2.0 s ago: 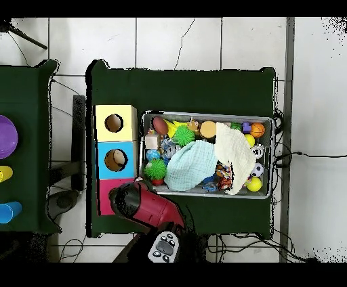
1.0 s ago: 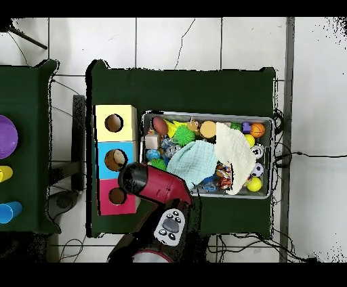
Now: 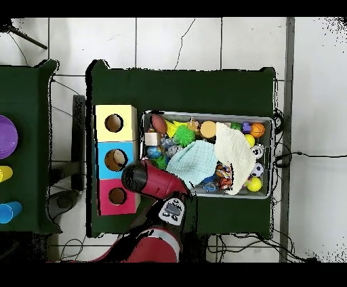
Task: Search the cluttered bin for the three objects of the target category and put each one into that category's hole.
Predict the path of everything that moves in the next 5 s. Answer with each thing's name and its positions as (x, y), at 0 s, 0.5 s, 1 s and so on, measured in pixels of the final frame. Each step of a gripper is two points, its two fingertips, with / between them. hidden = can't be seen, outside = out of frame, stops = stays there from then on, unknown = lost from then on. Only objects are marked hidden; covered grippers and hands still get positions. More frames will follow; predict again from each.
green spiky ball: (158, 162) (158, 161) (158, 161) (157, 163) (152, 165) (149, 166) (148, 166) (154, 167) (174, 168) (167, 175) (149, 184)
gripper: (154, 161)/(161, 168) (157, 163)/(159, 165) (158, 164)/(158, 164) (155, 166)/(155, 166) (151, 170)/(151, 170) (148, 170)/(148, 170) (147, 171)/(147, 171) (152, 170)/(152, 170) (178, 172)/(178, 172) (164, 180)/(164, 180) (147, 189)/(147, 189)

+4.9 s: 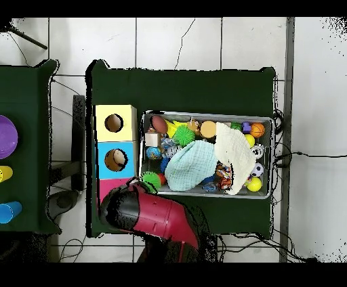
green spiky ball: (150, 182) (143, 190) (131, 200) (119, 202) (115, 205) (117, 205) (119, 203) (115, 199) (113, 197) (115, 194) (117, 194)
gripper: (149, 187)/(149, 187) (142, 195)/(142, 195) (131, 204)/(131, 204) (119, 205)/(119, 205) (114, 209)/(114, 209) (116, 208)/(116, 208) (118, 205)/(118, 205) (113, 200)/(113, 200) (108, 195)/(108, 195) (113, 192)/(113, 192) (118, 192)/(118, 192)

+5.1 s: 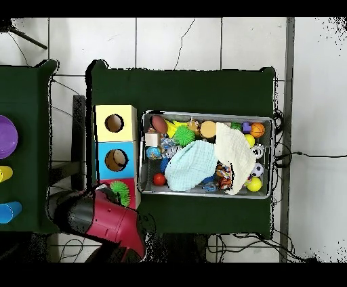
gripper: (119, 192)/(119, 192) (123, 193)/(123, 193) (122, 191)/(123, 192) (121, 188)/(127, 197) (120, 188)/(127, 197) (116, 189)/(123, 197) (115, 190)/(122, 198) (116, 190)/(123, 199) (114, 189)/(121, 198) (108, 201)/(116, 211) (110, 204)/(118, 214)

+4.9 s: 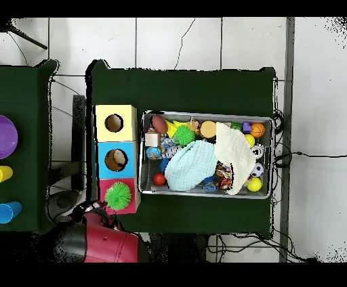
gripper: (110, 204)/(118, 214) (111, 204)/(119, 214) (111, 204)/(119, 214) (111, 204)/(119, 213) (112, 202)/(120, 212) (118, 202)/(126, 211) (122, 201)/(129, 210) (123, 198)/(130, 207) (123, 194)/(130, 203) (122, 193)/(130, 202) (111, 197)/(118, 205)

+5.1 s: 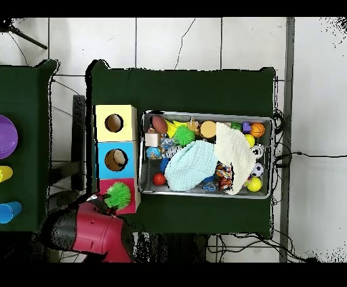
gripper: (109, 197)/(117, 205) (104, 197)/(112, 205) (112, 194)/(119, 202) (114, 192)/(122, 200) (115, 191)/(122, 200) (118, 195)/(120, 197) (121, 196)/(121, 196) (115, 201)/(115, 201) (91, 228)/(91, 228) (83, 236)/(83, 236) (103, 217)/(103, 217)

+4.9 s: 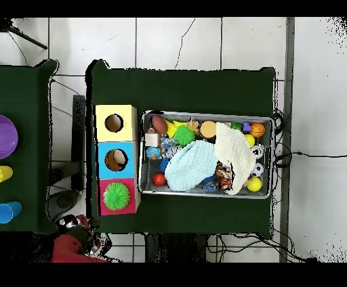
gripper: (97, 223)/(97, 223) (117, 208)/(117, 208) (130, 200)/(130, 200) (135, 187)/(135, 187) (126, 178)/(126, 178) (107, 184)/(107, 184) (107, 175)/(114, 186) (123, 168)/(130, 178) (130, 167)/(137, 177) (115, 172)/(122, 181) (107, 174)/(115, 183)

